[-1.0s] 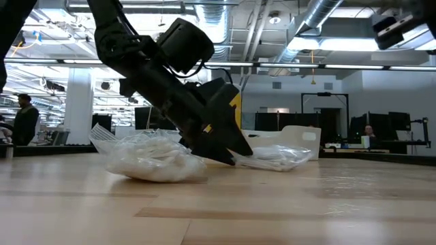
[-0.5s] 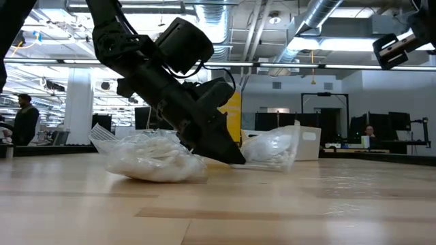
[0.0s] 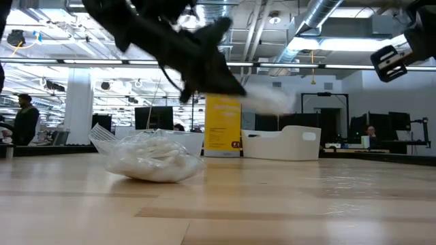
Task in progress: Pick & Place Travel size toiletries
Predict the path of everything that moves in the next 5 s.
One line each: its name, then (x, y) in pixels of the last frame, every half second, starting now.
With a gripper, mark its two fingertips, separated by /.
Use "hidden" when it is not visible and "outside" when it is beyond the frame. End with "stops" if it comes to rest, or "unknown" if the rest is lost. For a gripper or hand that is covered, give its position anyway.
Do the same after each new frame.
small clear bag of cotton swabs: (266, 100) (214, 80) (170, 121) (166, 142) (166, 142) (166, 142) (166, 142) hidden hidden (166, 142) (166, 142)
clear zip bag of white toiletries: (151, 157) (151, 157) (151, 157) (151, 157) (151, 157) (151, 157) (151, 155) (150, 152) (154, 138) (182, 81) (183, 98)
robot's left gripper: (245, 96)/(245, 96) (189, 73)/(189, 73) (165, 100)/(167, 100) (177, 83)/(187, 72) (165, 37)/(167, 14) (129, 96)/(114, 75) (129, 135)/(109, 134) (120, 179)/(102, 189) (138, 151)/(138, 151) (186, 67)/(186, 67) (175, 108)/(175, 108)
robot's right gripper: (424, 11)/(424, 11) (421, 26)/(421, 26) (422, 25)/(422, 25) (422, 25)/(422, 25) (423, 25)/(423, 25) (423, 25)/(423, 25) (422, 25)/(422, 25) (421, 26)/(421, 26) (415, 28)/(415, 28) (403, 33)/(403, 33) (401, 33)/(401, 33)

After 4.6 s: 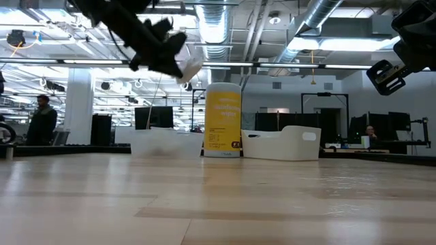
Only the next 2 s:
clear zip bag of white toiletries: (188, 69) (182, 105) (177, 134) (178, 136) (180, 138)
robot's left gripper: (181, 75)/(181, 75) (178, 108)/(178, 108) (166, 99)/(179, 99) (151, 49)/(153, 48) (119, 55)/(119, 55)
robot's right gripper: (402, 33)/(402, 33) (401, 34)/(401, 34) (401, 34)/(401, 34) (404, 33)/(404, 33) (388, 41)/(388, 41)

